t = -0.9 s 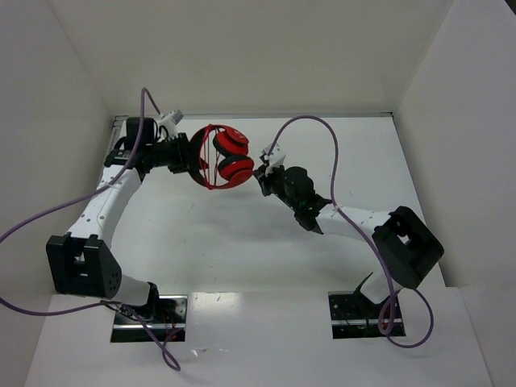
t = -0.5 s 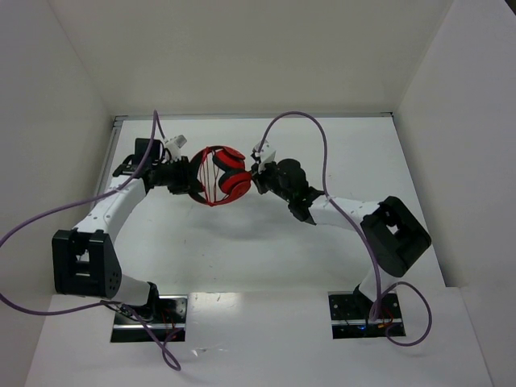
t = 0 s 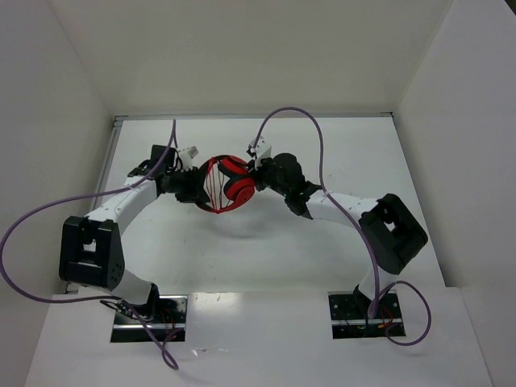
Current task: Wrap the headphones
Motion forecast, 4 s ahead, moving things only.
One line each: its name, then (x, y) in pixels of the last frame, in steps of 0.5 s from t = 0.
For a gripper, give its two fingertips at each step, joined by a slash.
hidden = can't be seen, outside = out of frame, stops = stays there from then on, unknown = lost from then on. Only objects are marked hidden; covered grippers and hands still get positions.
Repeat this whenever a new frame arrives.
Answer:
red and black headphones: (226, 184) (225, 186) (232, 193) (234, 195) stops
robot's left gripper: (207, 201)/(210, 201) (197, 199)/(201, 199) (204, 205)/(207, 205) (203, 200)/(207, 201) (202, 197)/(206, 198) (198, 194)/(208, 200) (195, 184)/(215, 193) (189, 179)/(216, 187) (187, 193)/(213, 201)
robot's right gripper: (246, 170)/(246, 170) (254, 178)/(254, 178) (263, 191)/(263, 191) (265, 200)/(265, 200) (266, 205)/(266, 205) (273, 203)/(276, 201) (269, 197)/(293, 190) (288, 189)/(314, 188) (296, 196)/(322, 195)

